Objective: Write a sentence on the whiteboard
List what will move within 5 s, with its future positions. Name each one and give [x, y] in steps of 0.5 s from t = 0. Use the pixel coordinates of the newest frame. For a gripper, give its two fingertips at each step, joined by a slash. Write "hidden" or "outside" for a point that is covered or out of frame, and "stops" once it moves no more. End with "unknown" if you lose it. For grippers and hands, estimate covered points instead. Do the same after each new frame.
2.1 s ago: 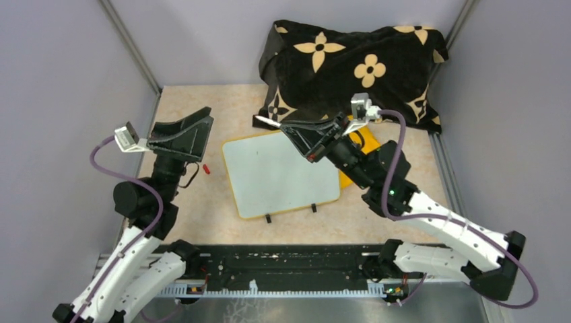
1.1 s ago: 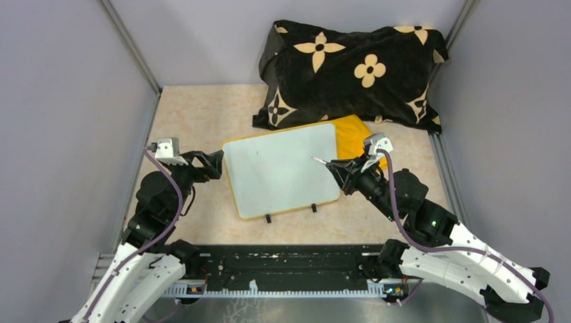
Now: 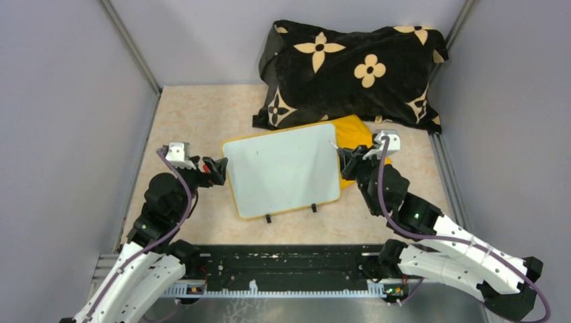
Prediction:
white marker pen: [339, 150] [314, 160] [293, 174] [287, 180] [283, 183] [279, 186] [277, 188] [273, 186] [262, 175] [260, 167] [259, 165]
robot's left gripper: [200, 156]/[226, 158] [197, 155]/[223, 157] [203, 159]/[226, 157] [210, 160]/[234, 160] [216, 167]/[234, 167] [229, 171]/[242, 172] [235, 175]/[244, 175] stops
robot's right gripper: [340, 148]/[342, 148] [314, 158]/[317, 157] [293, 173]/[295, 171] [286, 179]/[289, 177] [283, 182]/[285, 180] [280, 184]/[282, 182] [276, 186]/[278, 184] [273, 183]/[275, 182] [260, 172]/[263, 170] [260, 163]/[262, 161] [258, 162]/[261, 161]

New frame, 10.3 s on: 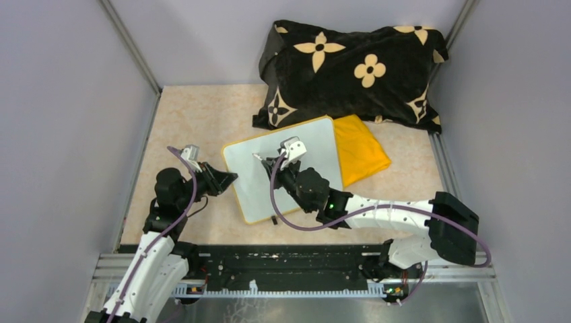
white marker pen: [264, 161] [263, 168] [262, 182] [269, 181] [270, 172] [269, 167] [270, 169] [275, 172] [273, 169] stops
robot's right gripper: [264, 159]/[267, 158] [263, 164]/[266, 163] [259, 183]/[261, 181] [272, 171]/[274, 170] [272, 166]/[275, 164] [269, 165]/[271, 164] [269, 168]/[271, 167] [275, 170]/[278, 169] [273, 166]/[275, 165] [269, 164]/[272, 163] [267, 166]/[269, 164]

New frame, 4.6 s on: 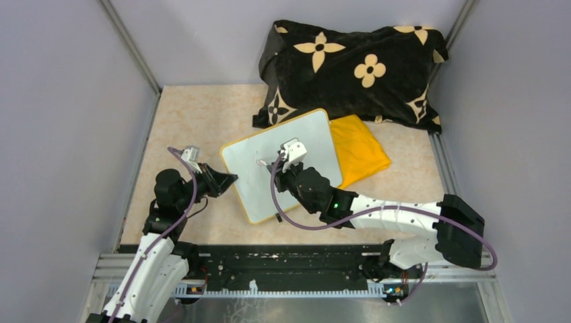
white marker pen: [269, 167] [269, 168] [273, 166] [277, 165] [279, 167] [282, 168] [282, 165] [280, 161] [283, 161] [296, 161] [298, 161]
robot's right gripper: [269, 164]/[271, 163] [268, 166]/[270, 164] [277, 159]/[280, 158] [277, 162]/[279, 161] [279, 166]/[281, 165] [283, 166]/[286, 164] [282, 162]/[285, 161] [280, 157]/[283, 156] [282, 158]/[285, 157] [298, 158]/[300, 157] [298, 157]/[301, 156]

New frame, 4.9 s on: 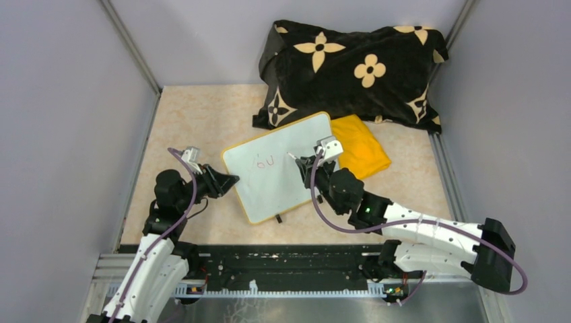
white marker pen: [298, 161] [298, 157] [295, 156] [293, 157] [294, 163] [302, 163] [308, 155] [304, 155] [302, 157] [305, 161] [305, 155]
robot's right gripper: [298, 158]/[301, 157] [298, 155]/[301, 154] [297, 151]/[300, 151] [292, 153]/[295, 152] [294, 160]/[297, 160] [301, 161]/[304, 160] [309, 153]/[311, 153] [304, 152]/[306, 151] [301, 154]/[304, 154] [307, 159]/[309, 158] [306, 153]/[308, 152]

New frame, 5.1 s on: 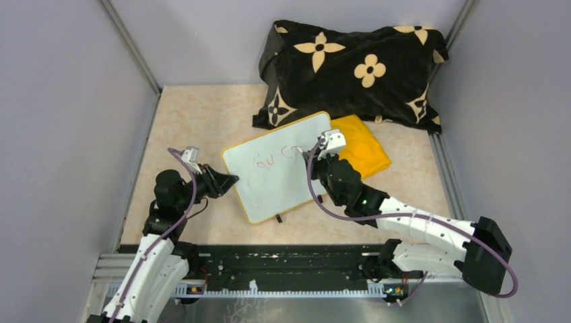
white marker pen: [305, 154] [308, 159] [311, 159] [311, 152] [311, 153] [313, 157] [313, 157] [309, 150] [311, 147] [315, 152] [320, 157]
robot's right gripper: [305, 152]/[308, 151] [307, 154]/[310, 153] [312, 156]/[314, 155] [310, 149]/[313, 148] [310, 148]/[313, 147] [313, 155]/[316, 155] [312, 154]/[314, 154] [309, 146]/[312, 146] [311, 143]/[314, 142] [315, 148]/[318, 147] [320, 155]/[322, 155]

